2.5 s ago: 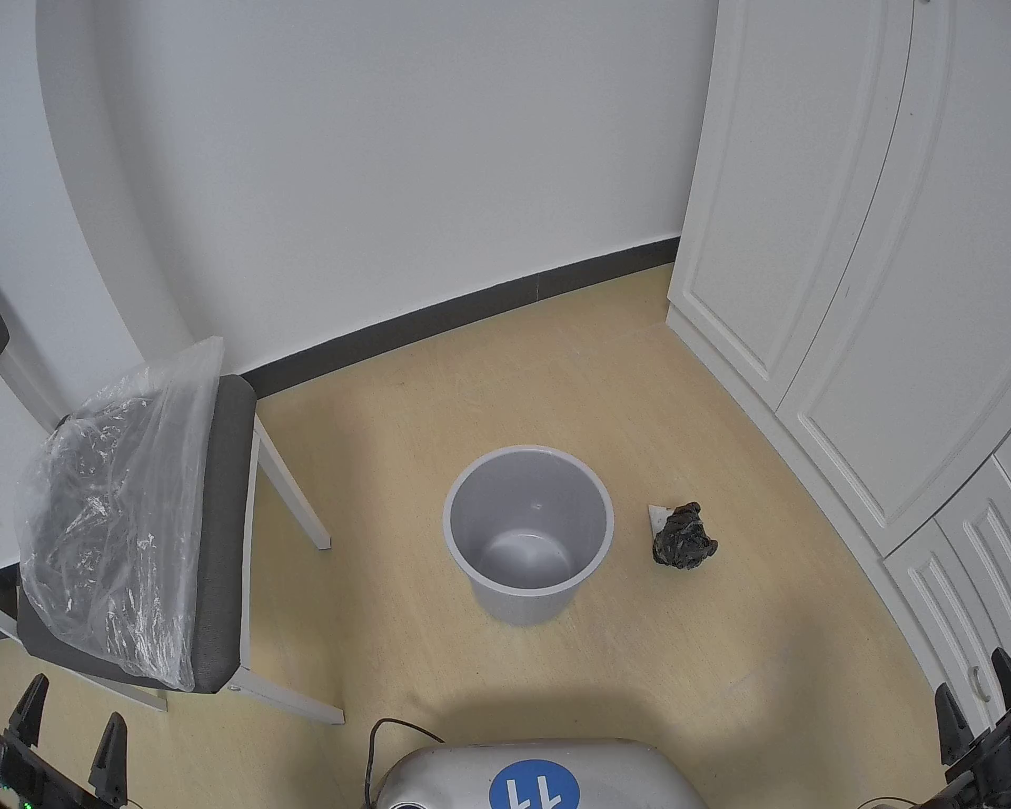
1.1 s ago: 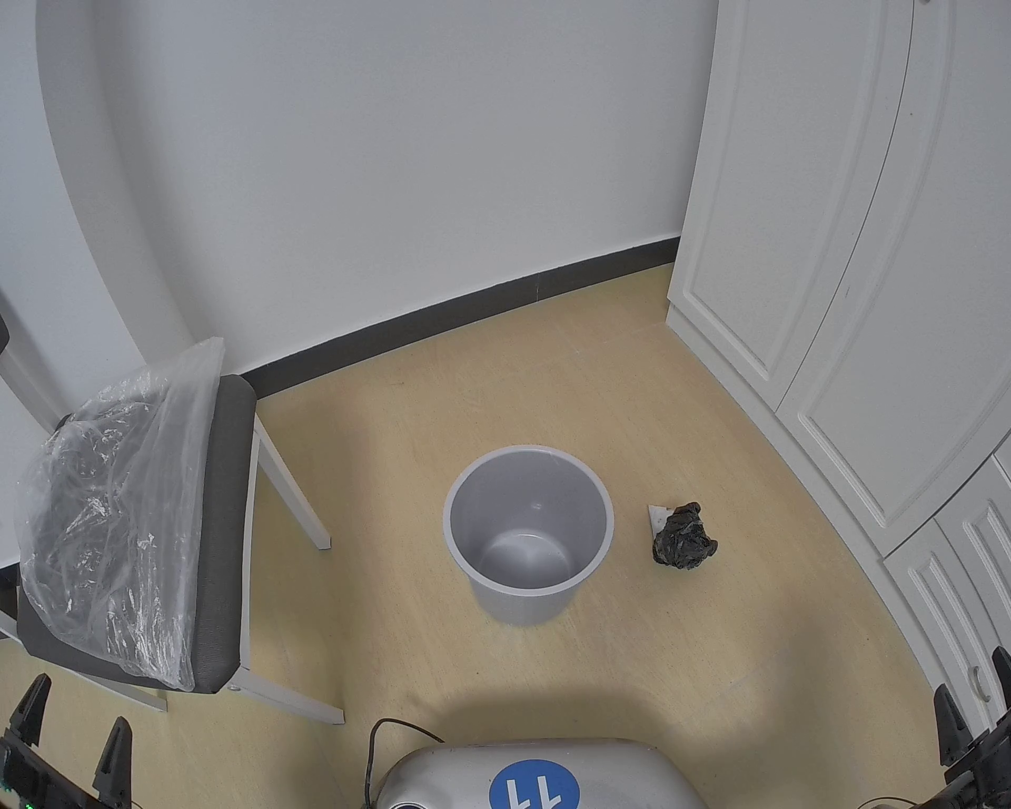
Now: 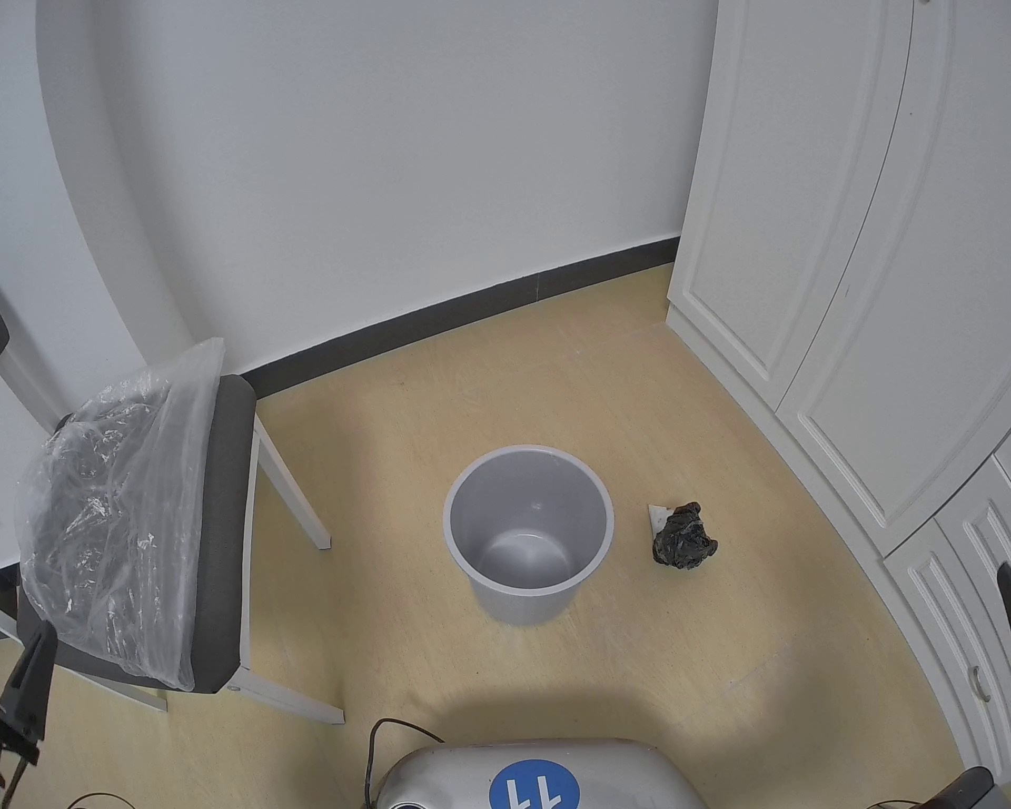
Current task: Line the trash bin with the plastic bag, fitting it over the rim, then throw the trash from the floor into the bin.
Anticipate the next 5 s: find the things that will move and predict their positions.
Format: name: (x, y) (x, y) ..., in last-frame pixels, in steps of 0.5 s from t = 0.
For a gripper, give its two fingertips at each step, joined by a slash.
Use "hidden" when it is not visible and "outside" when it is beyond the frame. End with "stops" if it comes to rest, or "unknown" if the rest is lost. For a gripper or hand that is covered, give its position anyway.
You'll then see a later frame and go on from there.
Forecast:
clear plastic bag: (120, 514) (120, 514) (120, 514) (120, 514) (119, 512) (111, 507) (104, 501) (98, 498) (100, 494) (102, 484) (100, 482)
robot's left gripper: outside/(48, 621) (30, 476)/(112, 506) (93, 456)/(182, 529) (88, 524)/(169, 601) (98, 561)/(175, 639) (119, 583)/(194, 659) (77, 577)/(153, 647) (30, 581)/(104, 646) (45, 541)/(112, 615) (69, 496)/(133, 567) (71, 515)/(132, 586)
robot's right gripper: (1002, 567)/outside (972, 410)/outside (925, 419)/(990, 424) (924, 429)/(990, 429) (921, 434)/(987, 433) (918, 445)/(985, 440) (919, 445)/(986, 440) (916, 453)/(984, 444) (916, 453)/(984, 444) (922, 445)/(989, 438) (922, 448)/(990, 441)

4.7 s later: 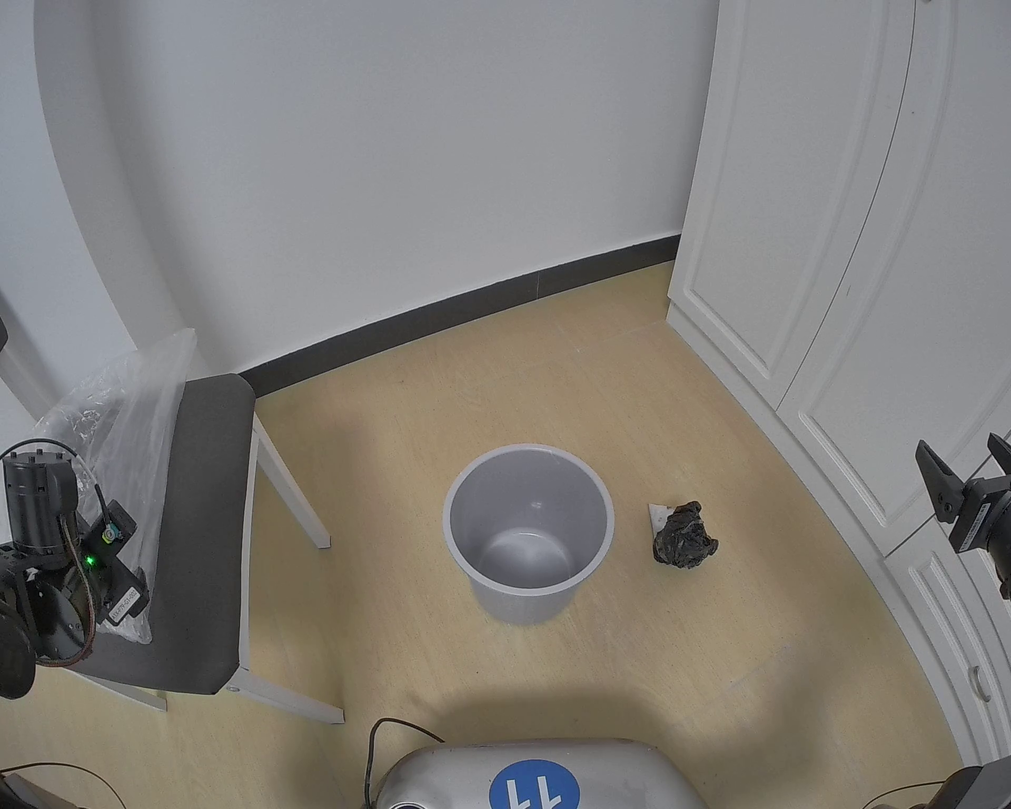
clear plastic bag: (101, 479) (99, 484) (95, 480) (93, 477) (95, 476) (94, 477) (93, 478) (92, 479) (114, 487) (120, 499) (145, 497)
robot's left gripper: (74, 499)/(136, 570) (66, 516)/(127, 587) (33, 495)/(93, 563) (40, 494)/(99, 561) (52, 502)/(108, 568) (60, 504)/(116, 569) (88, 536)/(95, 544) (75, 530)/(79, 533) (79, 501)/(83, 505) (98, 533)/(102, 536) (132, 506)/(137, 508)
robot's right gripper: (923, 445)/(990, 438) (922, 448)/(990, 441) (921, 448)/(988, 440) (919, 451)/(986, 443) (922, 448)/(989, 440) (924, 449)/(991, 442) (924, 450)/(991, 442) (921, 452)/(988, 443) (902, 454)/(970, 448) (892, 467)/(962, 457) (883, 481)/(955, 467)

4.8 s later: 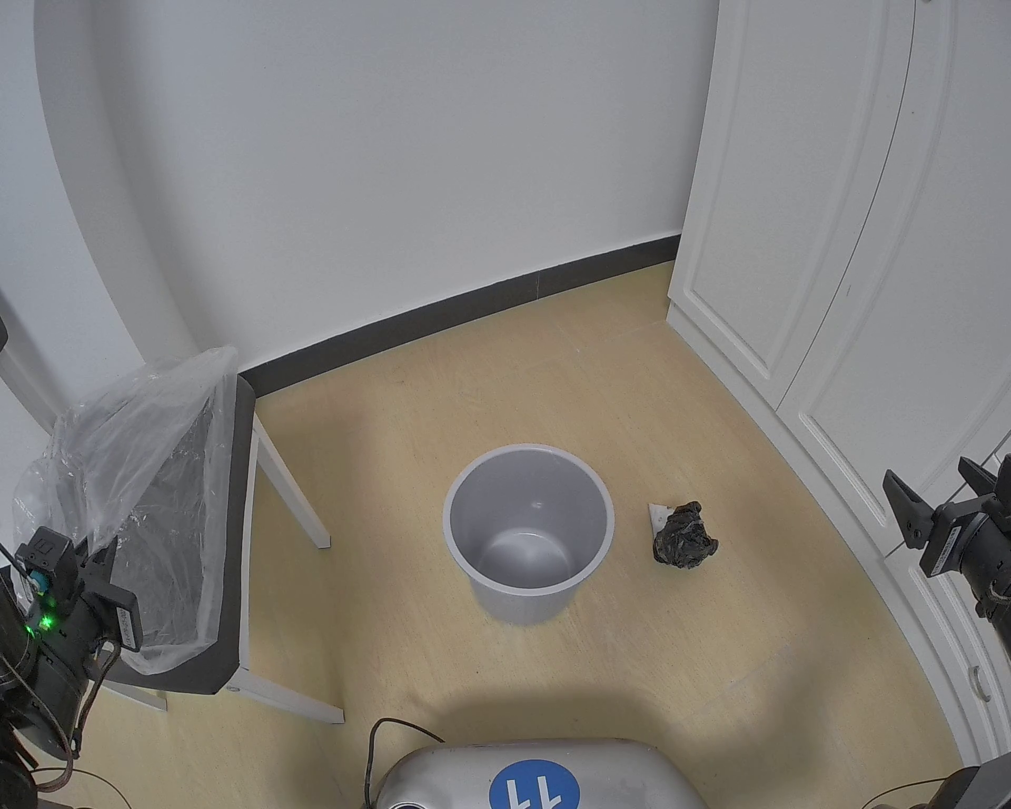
clear plastic bag: (128, 506) (171, 485) (208, 485) (249, 481) (281, 481) (308, 485) (326, 482) (341, 478) (358, 487) (359, 506) (359, 521)
robot's left gripper: (108, 530)/(113, 532) (186, 477)/(192, 479) (212, 446)/(218, 448) (231, 437)/(237, 439) (260, 438)/(266, 440) (292, 420)/(298, 421) (293, 392)/(300, 393) (279, 377)/(285, 379) (267, 395)/(274, 397) (261, 394)/(267, 397) (250, 404)/(255, 407)
robot's right gripper: (890, 474)/(961, 462) (861, 489)/(935, 472) (769, 512)/(849, 499) (704, 561)/(789, 542) (693, 540)/(778, 526) (632, 553)/(718, 546) (539, 534)/(620, 546) (517, 533)/(596, 544) (527, 530)/(610, 536) (586, 571)/(674, 541) (601, 519)/(675, 511)

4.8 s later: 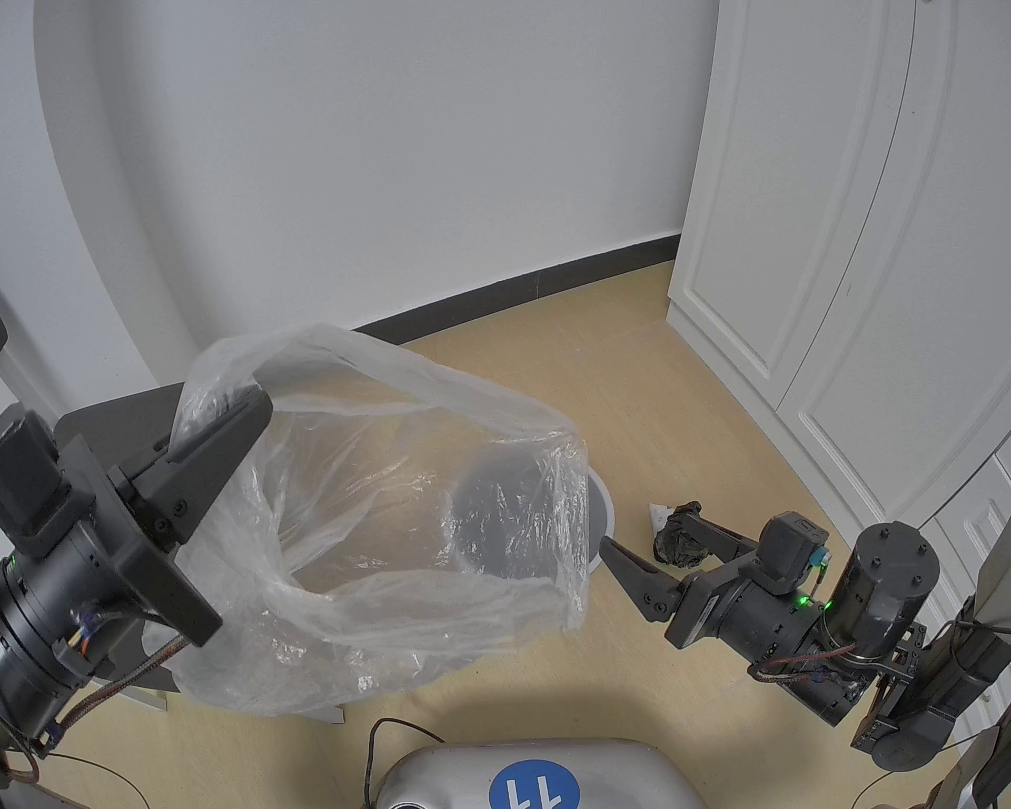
clear plastic bag: (360, 518) (356, 525) (351, 527) (346, 523) (344, 521) (347, 525) (350, 529) (362, 533) (368, 533) (370, 530) (391, 528)
robot's left gripper: (258, 399)/(264, 402) (238, 402)/(243, 406) (235, 402)/(241, 405) (235, 401)/(240, 405) (234, 401)/(239, 405) (237, 405)/(243, 408) (245, 412)/(250, 415) (245, 412)/(250, 416) (244, 410)/(250, 414) (246, 411)/(251, 415) (258, 421)/(264, 425)
robot's right gripper: (606, 543)/(686, 521) (587, 539)/(653, 533) (604, 535)/(608, 535) (563, 543)/(642, 547) (529, 537)/(616, 547) (518, 547)/(602, 556) (508, 547)/(589, 555) (502, 571)/(586, 571) (510, 574)/(597, 570) (557, 568)/(561, 568) (580, 554)/(585, 553)

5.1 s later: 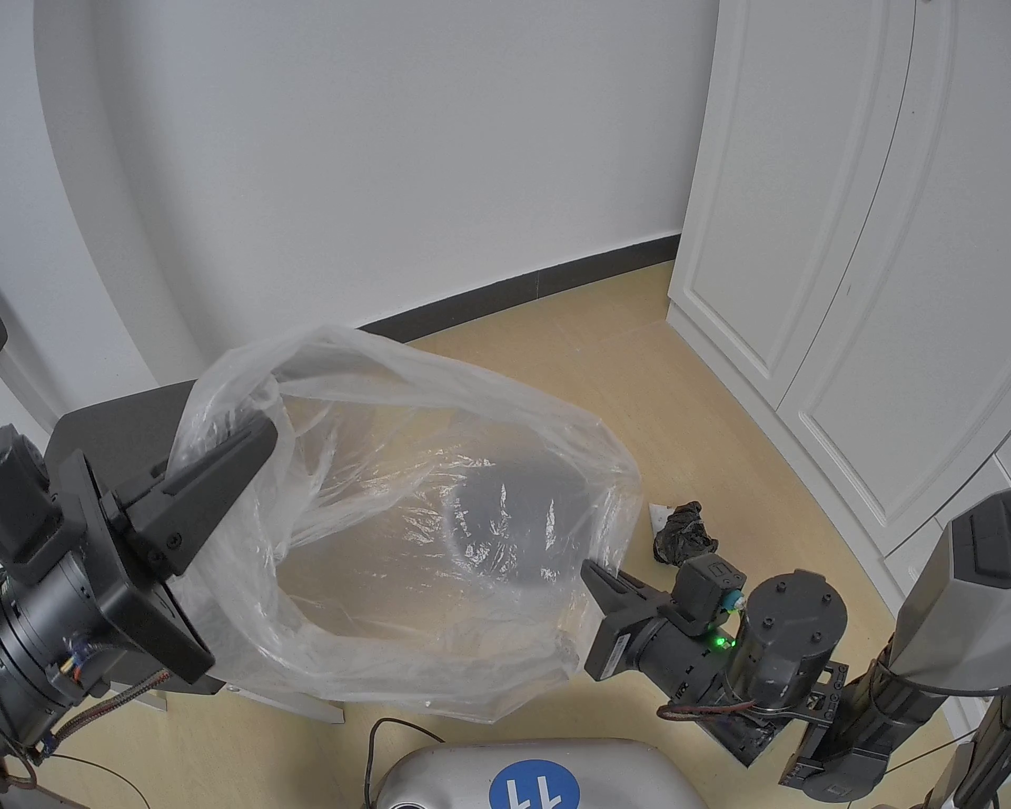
clear plastic bag: (397, 528) (428, 548) (448, 543) (479, 537) (498, 540) (515, 558) (534, 560) (540, 562) (534, 558) (527, 554) (522, 552)
robot's left gripper: (263, 424)/(269, 429) (299, 451)/(305, 455) (313, 463)/(320, 468) (340, 482)/(346, 487) (349, 490)/(355, 495) (365, 506)/(372, 511) (374, 522)/(380, 526) (347, 526)/(354, 529) (337, 527)/(344, 531) (310, 501)/(316, 504) (280, 480)/(285, 482)
robot's right gripper: (586, 565)/(590, 564) (603, 554)/(608, 552) (625, 528)/(630, 527) (662, 497)/(667, 495) (706, 499)/(711, 497) (732, 536)/(736, 534) (763, 516)/(767, 513) (778, 523)/(782, 521) (774, 536)/(778, 533) (798, 508)/(802, 506) (806, 499)/(810, 497)

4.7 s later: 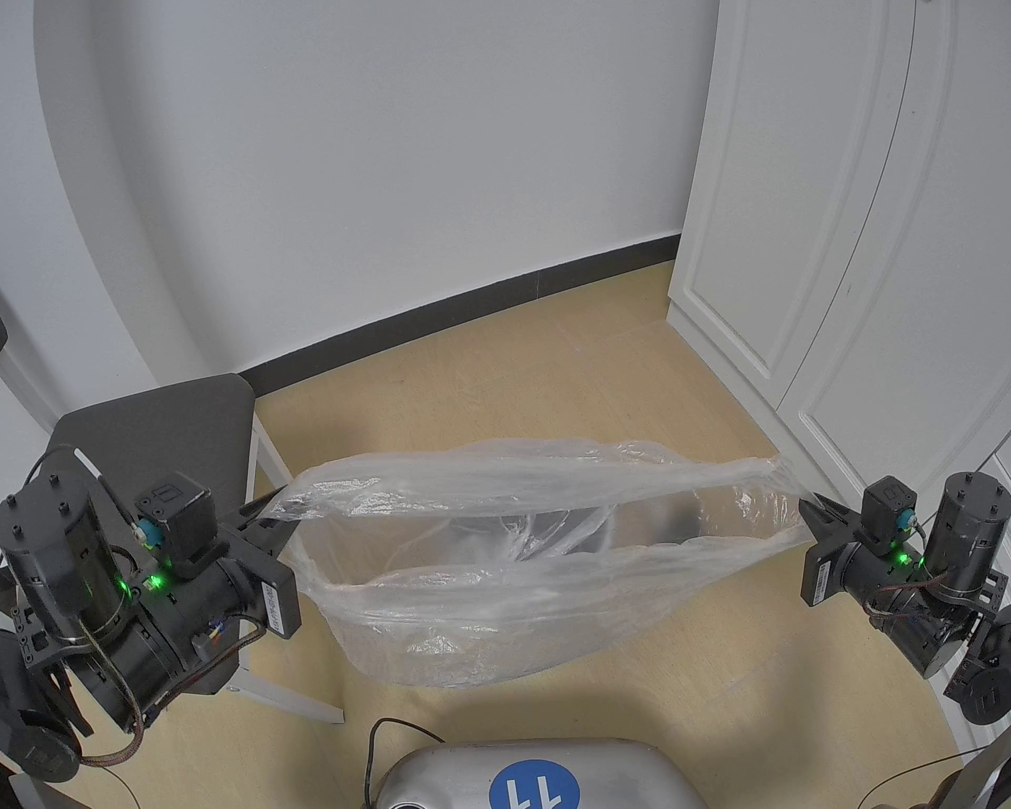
clear plastic bag: (525, 553) (520, 551) (515, 548) (515, 550) (515, 551) (521, 558) (530, 580) (539, 595) (561, 591) (578, 542) (569, 498)
robot's left gripper: (297, 492)/(303, 495) (277, 478)/(283, 481) (267, 472)/(273, 475) (260, 468)/(265, 470) (255, 466)/(260, 468) (285, 478)/(291, 481) (346, 505)/(352, 508) (423, 525)/(430, 528) (524, 467)/(531, 470) (562, 414)/(569, 416) (522, 385)/(527, 386)
robot's right gripper: (804, 500)/(808, 498) (807, 498)/(811, 497) (808, 498)/(812, 496) (814, 492)/(818, 491) (824, 488)/(828, 486) (794, 502)/(798, 499) (742, 528)/(746, 525) (695, 565)/(699, 561) (668, 511)/(672, 508) (667, 448)/(672, 447) (645, 412)/(649, 412)

